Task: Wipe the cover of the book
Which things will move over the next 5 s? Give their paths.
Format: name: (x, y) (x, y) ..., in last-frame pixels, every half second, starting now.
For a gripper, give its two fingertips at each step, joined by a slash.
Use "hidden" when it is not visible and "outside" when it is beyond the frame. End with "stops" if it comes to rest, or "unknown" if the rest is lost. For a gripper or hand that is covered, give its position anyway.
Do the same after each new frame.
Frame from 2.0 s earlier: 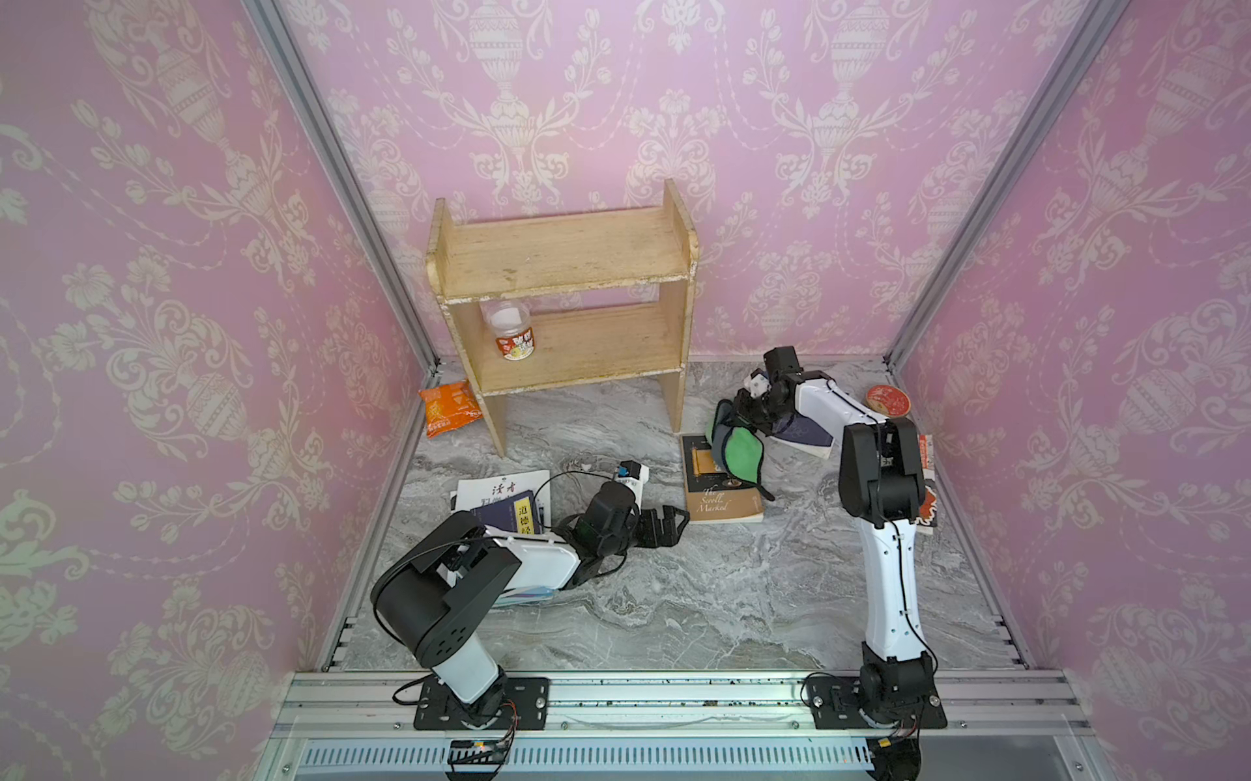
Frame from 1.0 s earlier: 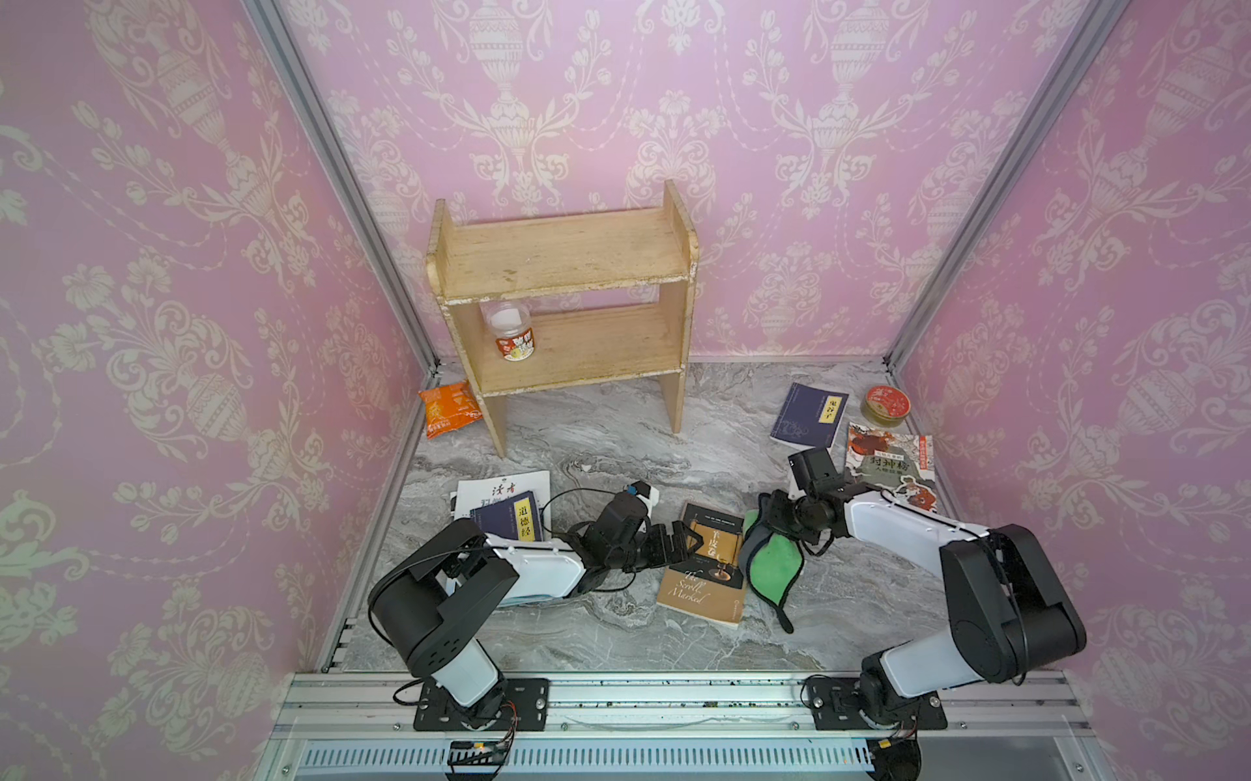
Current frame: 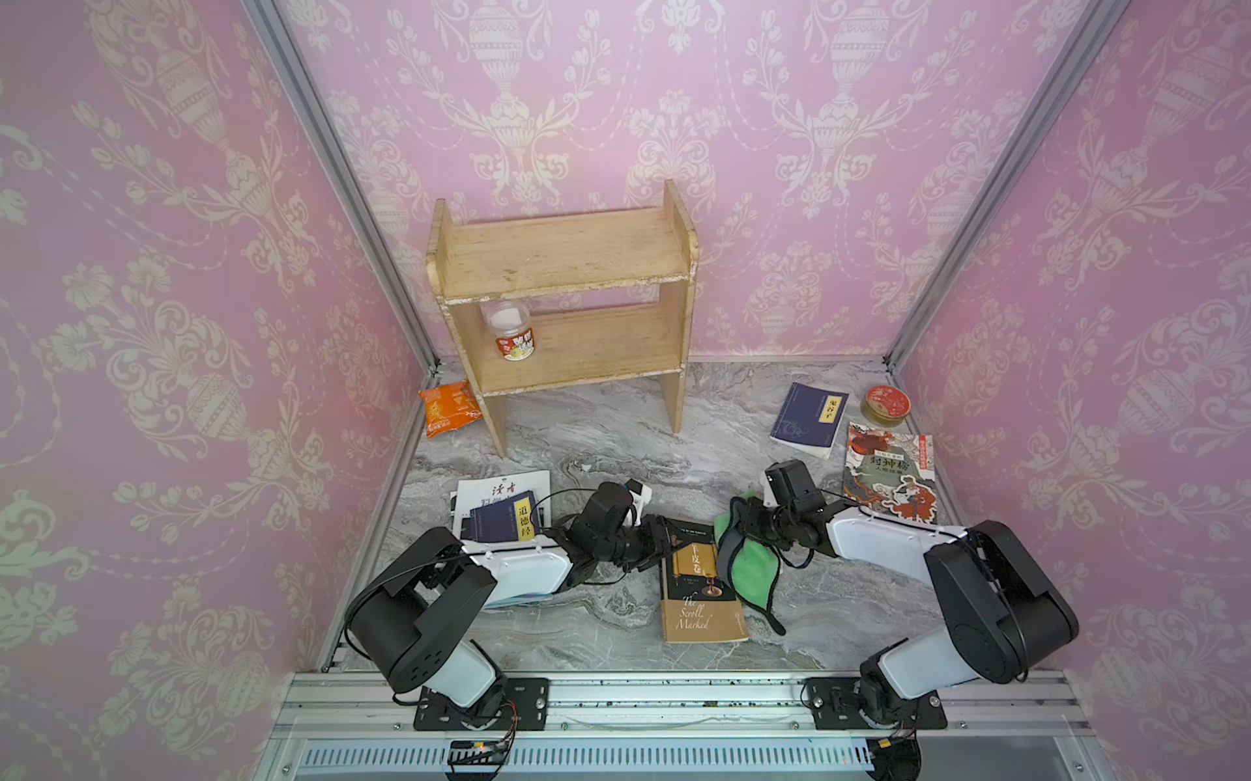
black and tan book: (700, 580) (704, 584) (704, 588) (702, 572) (700, 566) (699, 561) (699, 555) (698, 551) (694, 547) (684, 540) (686, 537)
green and grey cloth: (747, 558) (747, 558) (762, 572) (723, 564) (719, 555) (708, 563) (727, 553) (733, 543) (699, 599) (733, 588) (754, 588)
robot's left gripper: (676, 551)/(691, 541) (667, 550)/(675, 545) (663, 555)/(668, 553) (662, 538)/(667, 536) (659, 533)/(664, 531) (653, 535)/(657, 533) (655, 527)/(659, 525) (656, 523)/(660, 521) (649, 526)/(653, 523) (645, 513)/(649, 511) (645, 513)/(648, 511)
robot's right gripper: (736, 526)/(738, 527) (736, 525)/(738, 527) (748, 536)/(750, 537) (697, 534)/(700, 534) (698, 523)/(700, 524) (660, 560)/(663, 559) (671, 558)/(673, 558) (708, 518)/(710, 518) (670, 589)/(672, 589) (680, 576)/(683, 576) (725, 557)/(727, 558)

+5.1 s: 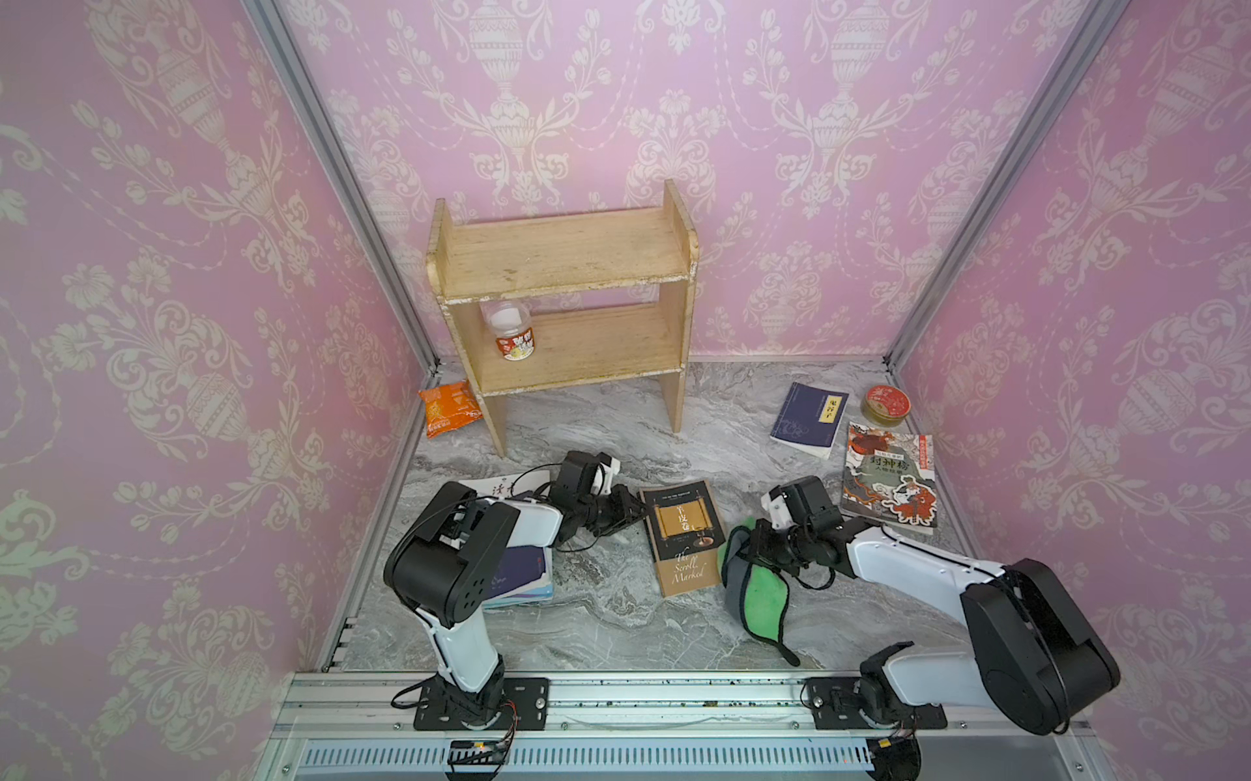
black and tan book: (686, 537) (691, 533) (700, 545) (698, 545) (699, 545) (700, 545) (700, 545) (700, 545) (702, 545) (705, 549) (712, 570)
green and grey cloth: (756, 588) (771, 577) (774, 573) (760, 585) (729, 533) (723, 522) (722, 523) (716, 524) (684, 530) (698, 528) (698, 546)
robot's left gripper: (645, 513)/(649, 511) (655, 503)/(659, 501) (662, 514)/(666, 513) (662, 515)/(666, 514) (662, 515)/(666, 513) (660, 527)/(671, 519) (666, 585)/(676, 578) (676, 574)/(679, 572) (677, 578)/(680, 576) stops
robot's right gripper: (738, 554)/(741, 556) (741, 540)/(744, 541) (750, 527)/(754, 527) (735, 565)/(738, 564) (703, 497)/(706, 498) (705, 496)/(707, 497) (706, 497)/(708, 498) (702, 497)/(704, 498) (678, 503)/(681, 504) (663, 496)/(665, 497) (699, 504)/(702, 505)

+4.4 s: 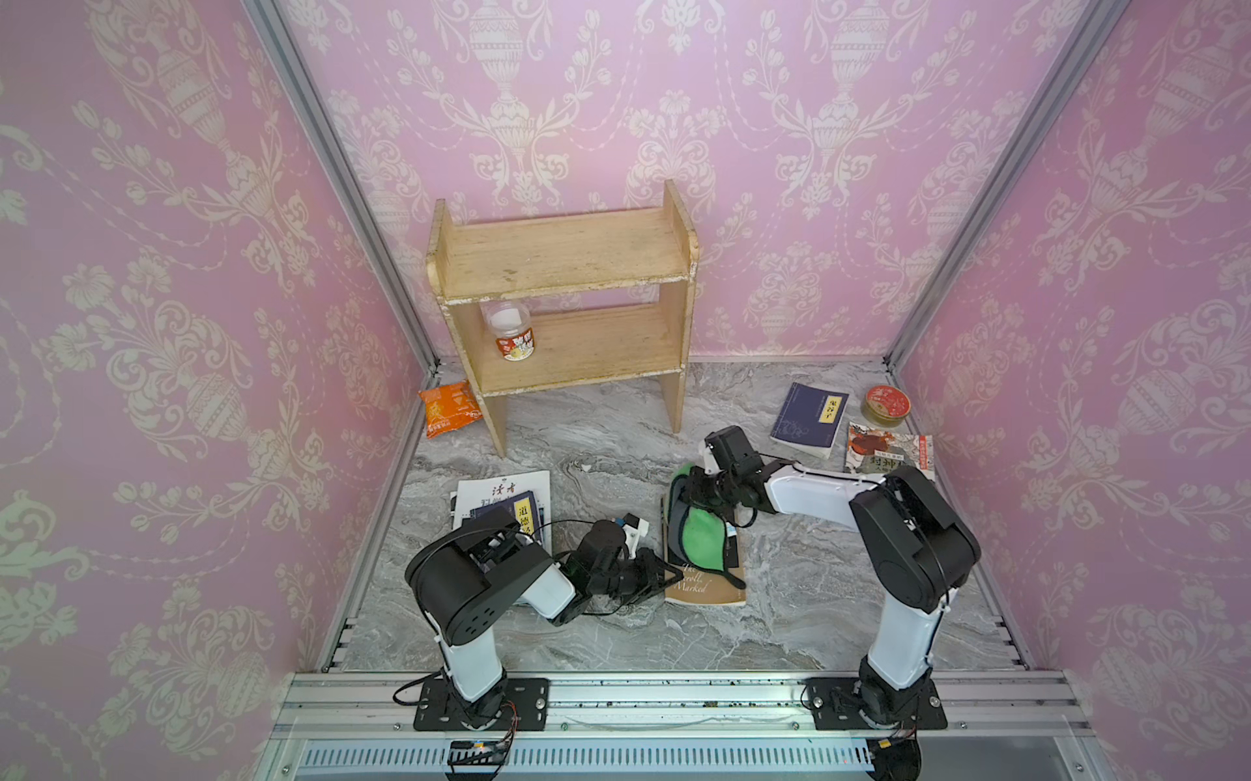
black and tan book: (704, 547) (711, 567) (718, 587) (710, 560) (710, 549) (710, 547) (713, 547) (711, 546) (711, 543) (659, 536) (593, 527)
green and grey cloth: (698, 525) (698, 544) (698, 563) (731, 590) (706, 555) (696, 559) (698, 541) (701, 558) (706, 558) (688, 558) (663, 558)
robot's left gripper: (678, 580)/(682, 577) (681, 584)/(685, 582) (683, 591)/(687, 589) (684, 584)/(687, 582) (683, 577)/(686, 574) (686, 577)/(689, 574) (686, 574)/(689, 571) (686, 574)/(689, 571) (686, 569)/(689, 567) (649, 542)/(653, 539) (584, 532)/(590, 530)
robot's right gripper: (679, 497)/(681, 498) (702, 504)/(705, 505) (659, 529)/(662, 529) (709, 558)/(712, 558) (680, 539)/(683, 539) (681, 550)/(684, 550) (685, 491)/(688, 492) (705, 531)/(708, 531) (688, 515)/(690, 515) (734, 571)/(737, 572) (679, 541)/(682, 541)

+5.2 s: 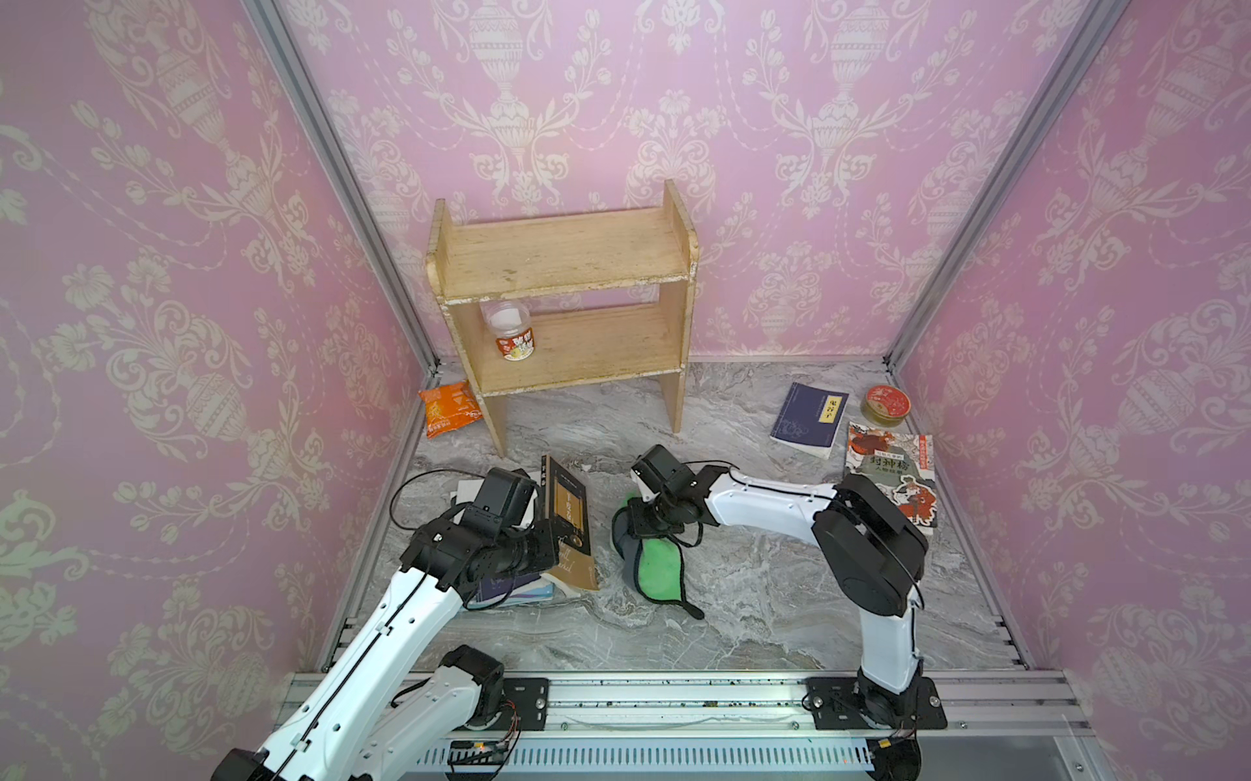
black and tan book: (567, 523) (544, 522) (523, 524) (509, 535) stops
green and grey cloth: (653, 558) (621, 563) (599, 567) (611, 570) (684, 567) (769, 552) (833, 485) (842, 399) (829, 400) (814, 415) (771, 448)
blue book with yellow label: (809, 418) (809, 418) (809, 418) (809, 418) (809, 418) (809, 418) (809, 418) (809, 418) (809, 418) (797, 429) (758, 469)
robot's left gripper: (550, 550)/(557, 549) (524, 546)/(531, 544) (492, 538)/(538, 522) (494, 520)/(544, 502) (548, 510)/(593, 495) (647, 494)/(692, 495) (704, 484)/(746, 490) (680, 507)/(724, 512) (679, 514)/(718, 517) (690, 511)/(724, 512) (669, 526)/(704, 526)
robot's right gripper: (629, 529)/(631, 529) (572, 546)/(575, 545) (564, 546)/(567, 546) (573, 546)/(575, 545) (660, 548)/(663, 548) (767, 506)/(770, 507) (862, 444)/(865, 446) (861, 364)/(863, 366) (839, 380)/(841, 382) (832, 392)/(834, 394) (767, 423)/(769, 424)

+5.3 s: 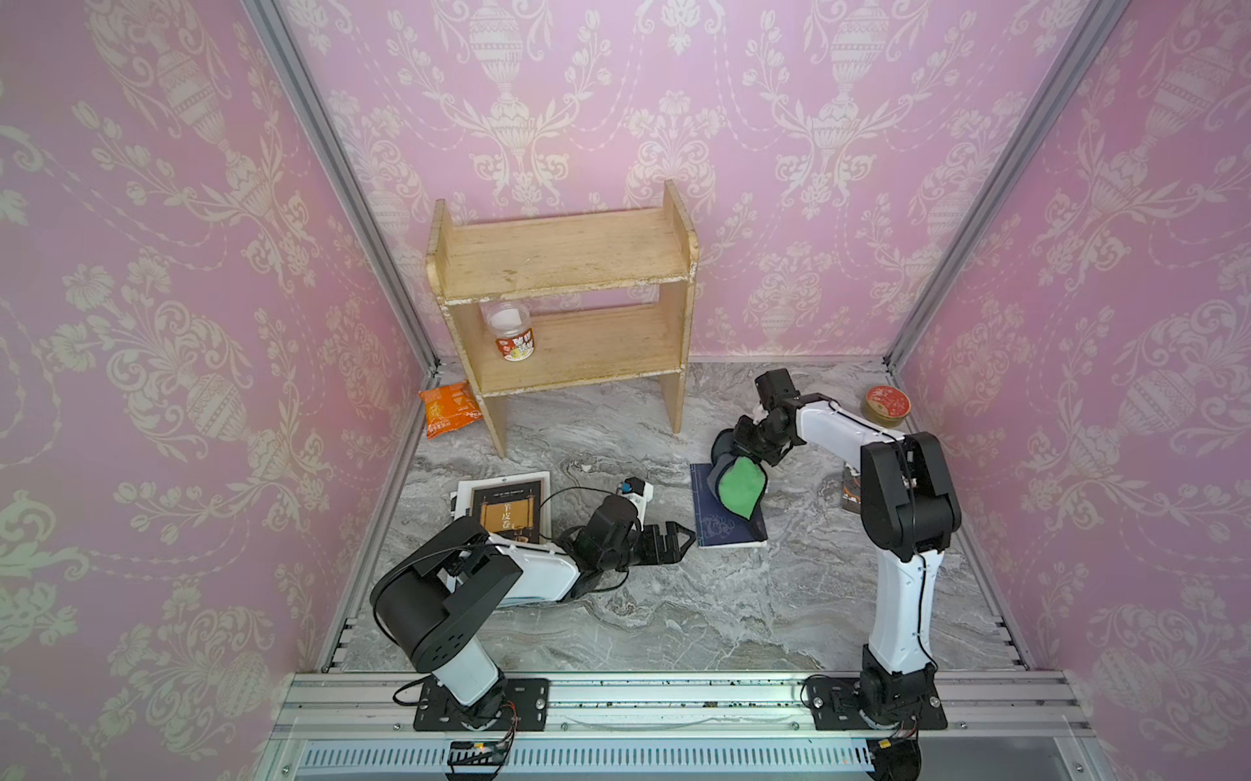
green and grey cloth: (737, 476) (766, 494) (765, 510) (763, 527) (754, 530) (741, 535) (738, 538) (725, 537) (706, 527) (681, 531) (690, 536)
blue book with yellow label: (727, 504) (727, 506) (723, 507) (718, 509) (711, 507) (694, 514) (693, 514) (691, 516) (694, 519) (691, 528) (683, 532)
robot's left gripper: (659, 540)/(694, 537) (677, 542)/(711, 535) (694, 538)/(721, 528) (699, 546)/(724, 534) (694, 538)/(731, 528) (696, 536)/(718, 526) (682, 534)/(687, 531) (677, 541)/(680, 539) (676, 546)/(679, 544) (673, 559)/(675, 558) (660, 565)/(663, 563)
robot's right gripper: (734, 451)/(736, 452) (758, 460)/(761, 461) (757, 504)/(760, 505) (752, 500)/(755, 501) (745, 499)/(748, 500) (731, 507)/(733, 509) (730, 508)/(732, 509) (696, 518)/(699, 519) (690, 500)/(693, 501) (673, 496)/(675, 497) (688, 500)/(691, 501)

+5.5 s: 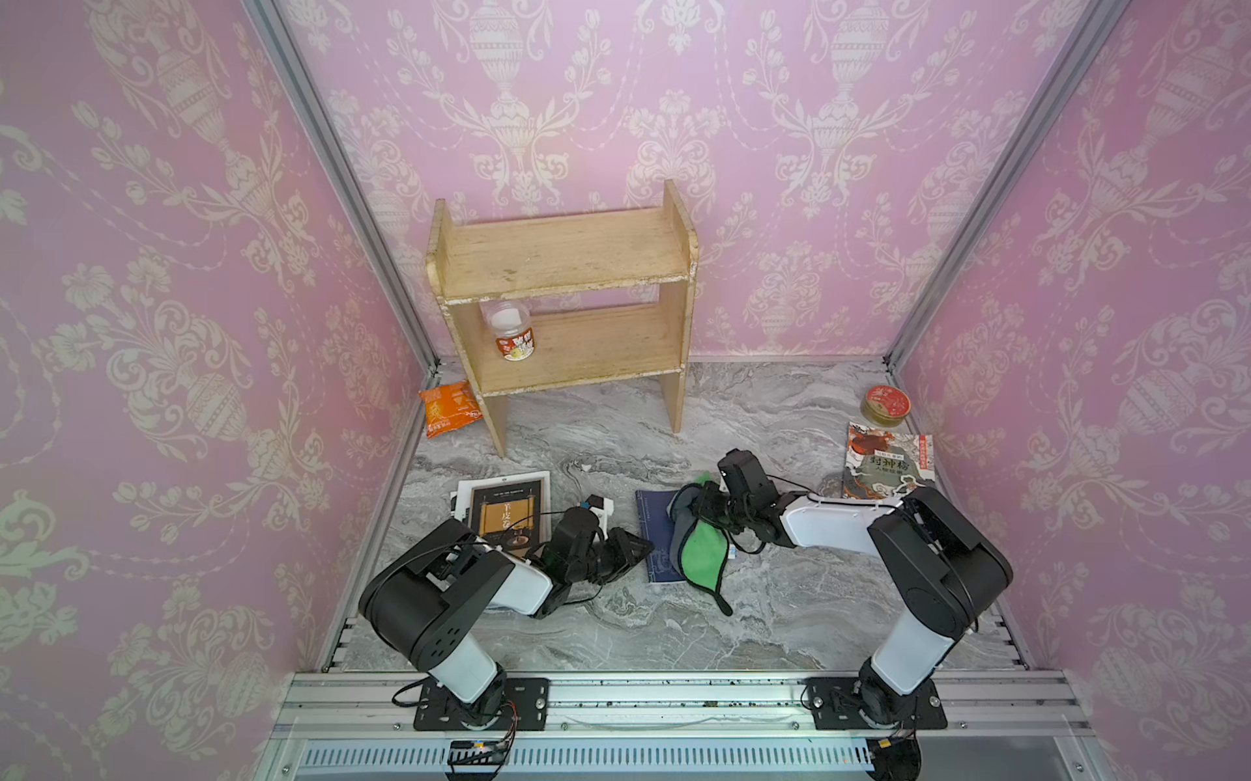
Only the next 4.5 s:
green and grey cloth: (700, 541) (677, 544) (669, 540) (675, 533) (702, 541) (695, 558) (687, 580) (686, 598) (696, 609) (727, 590)
robot's right gripper: (691, 507)/(693, 509) (680, 511)/(683, 512) (676, 503)/(679, 504) (647, 503)/(649, 503) (665, 519)/(668, 519) (693, 520)/(695, 521) (706, 525)/(709, 526) (695, 555)/(698, 556) (672, 581)/(675, 581) (708, 559)/(710, 560)

